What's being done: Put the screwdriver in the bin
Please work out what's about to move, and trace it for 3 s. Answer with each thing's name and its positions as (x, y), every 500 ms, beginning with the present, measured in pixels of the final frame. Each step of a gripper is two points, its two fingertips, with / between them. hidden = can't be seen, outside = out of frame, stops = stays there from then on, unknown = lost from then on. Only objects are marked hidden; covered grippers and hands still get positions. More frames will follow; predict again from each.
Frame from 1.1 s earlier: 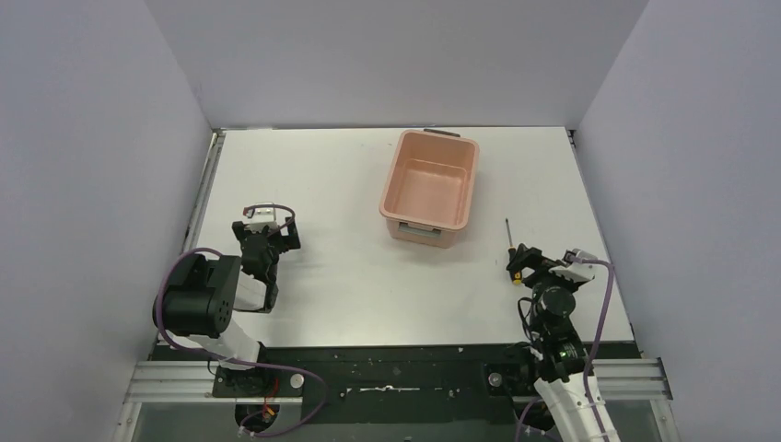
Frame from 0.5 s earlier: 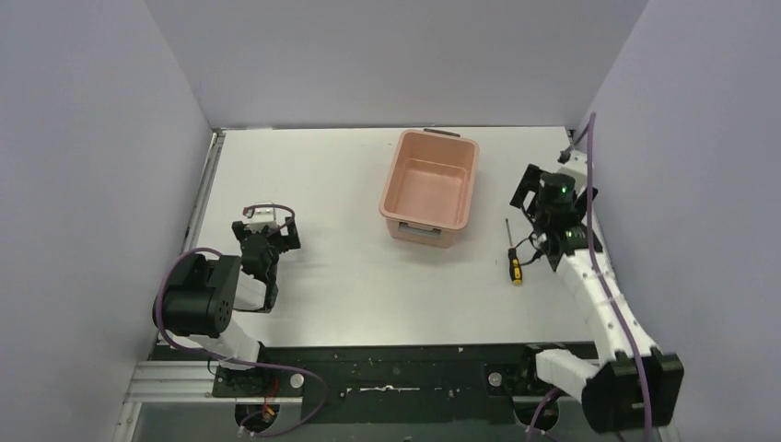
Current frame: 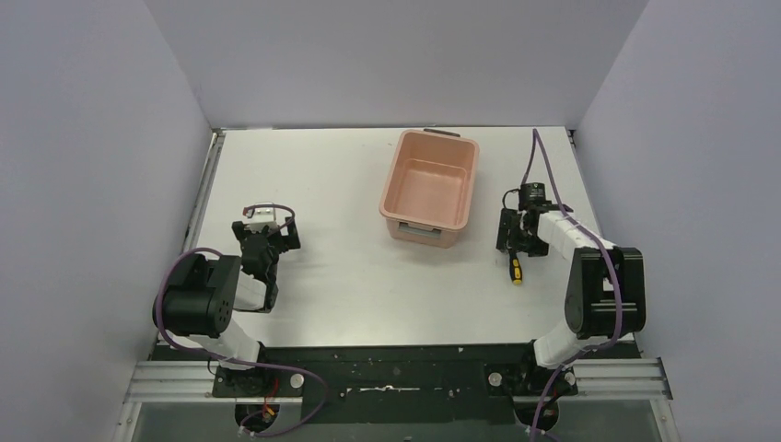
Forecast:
screwdriver with black and yellow handle: (512, 253) (508, 217) (491, 154) (426, 186) hidden (432, 211) (432, 211)
right gripper: (502, 249)/(537, 254) (504, 218)/(514, 219) (487, 153)/(497, 155) (421, 188)/(431, 188) (419, 213)/(446, 213) (434, 166)/(487, 171) (481, 215)/(541, 220)

